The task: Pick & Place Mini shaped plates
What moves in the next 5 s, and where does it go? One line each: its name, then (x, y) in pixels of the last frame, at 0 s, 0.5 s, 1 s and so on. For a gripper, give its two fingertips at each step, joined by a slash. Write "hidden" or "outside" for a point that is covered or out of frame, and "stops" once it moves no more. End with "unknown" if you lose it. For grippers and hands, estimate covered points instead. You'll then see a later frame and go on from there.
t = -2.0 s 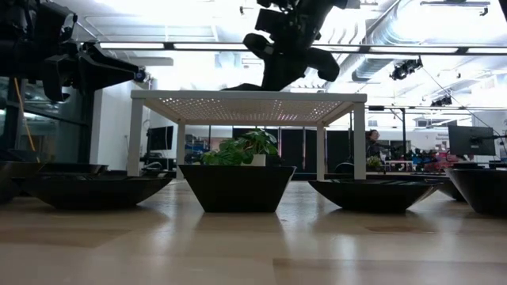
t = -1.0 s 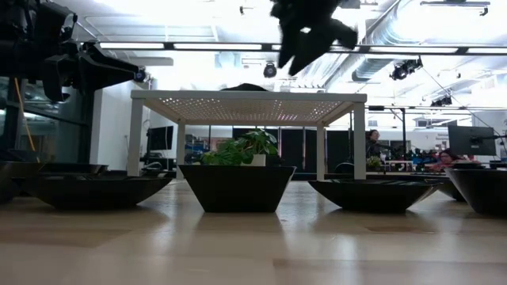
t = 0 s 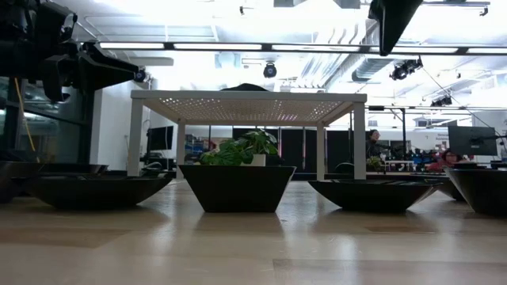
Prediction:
black shallow curved plate: (471, 188) (471, 188) (471, 188) (471, 188) (471, 188) (471, 188) (471, 179) (458, 129) (394, 77) (317, 76) (241, 76)
robot's right gripper: (388, 54)/(385, 57) (434, 99)/(431, 106) (473, 155)/(473, 161) (474, 179)/(476, 184) (466, 191)/(467, 195) (467, 192)/(467, 194) (474, 185)/(474, 185) (460, 126)/(460, 126) (377, 73)/(377, 73) (282, 53)/(282, 54) (223, 66)/(223, 67)

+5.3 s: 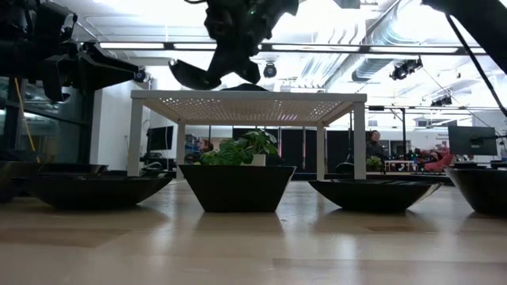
robot's right gripper: (207, 78)/(207, 78) (208, 82)/(209, 83) (208, 82)/(209, 83) (244, 70)/(244, 71) (321, 42)/(320, 49) (411, 69)/(409, 81) outside outside outside outside outside

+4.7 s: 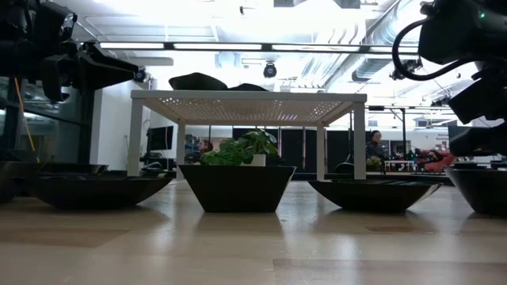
small flat black plate: hidden hidden hidden hidden hidden hidden (485, 65) (333, 46) (300, 78) (297, 88) hidden
robot's right gripper: outside outside outside outside outside outside (462, 71)/(461, 72) (336, 53)/(336, 54) (307, 81)/(307, 82) (306, 91)/(307, 92) (306, 99)/(306, 100)

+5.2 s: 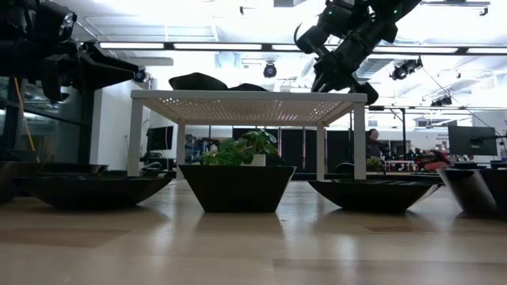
deep black square bowl: (485, 191) (485, 191) (485, 191) (485, 191) (485, 191) (485, 191) (485, 191) (485, 191) (485, 191) (490, 191) (496, 191)
robot's right gripper: (307, 100)/(308, 101) (305, 97)/(310, 103) (308, 85)/(316, 95) (375, 77)/(381, 87) (451, 80)/(444, 92) outside/(505, 153) outside/(489, 180) (505, 187)/(485, 193) (504, 193)/(485, 198) (499, 178)/(498, 178) outside

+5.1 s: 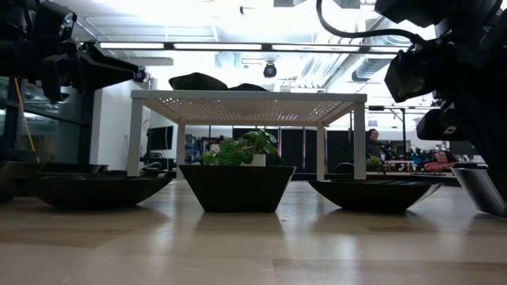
deep black square bowl: (497, 192) (432, 138) (367, 84) (302, 30) (271, 41) (251, 53) (250, 74) (246, 78) (246, 81) stops
robot's right gripper: outside outside (407, 43)/(407, 43) (316, 37)/(316, 37) (285, 41)/(285, 41) (263, 56)/(263, 56) (262, 72)/(262, 72) (258, 77)/(258, 77) (258, 81)/(258, 81) stops

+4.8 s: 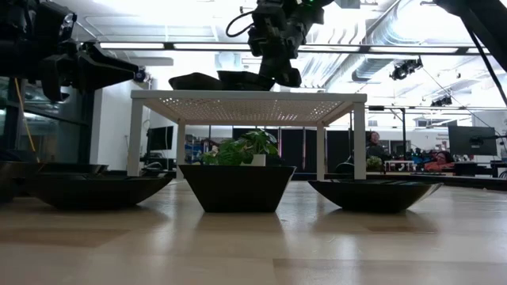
robot's right gripper: (259, 81)/(259, 81) (258, 84)/(259, 85) (258, 83)/(259, 86) (268, 72)/(270, 77) (313, 47)/(312, 54) (354, 52)/(350, 60) (419, 104)/(408, 111) (440, 171)/(427, 172) (436, 199)/(420, 195) (424, 196)/(423, 196) (431, 197)/(431, 197)

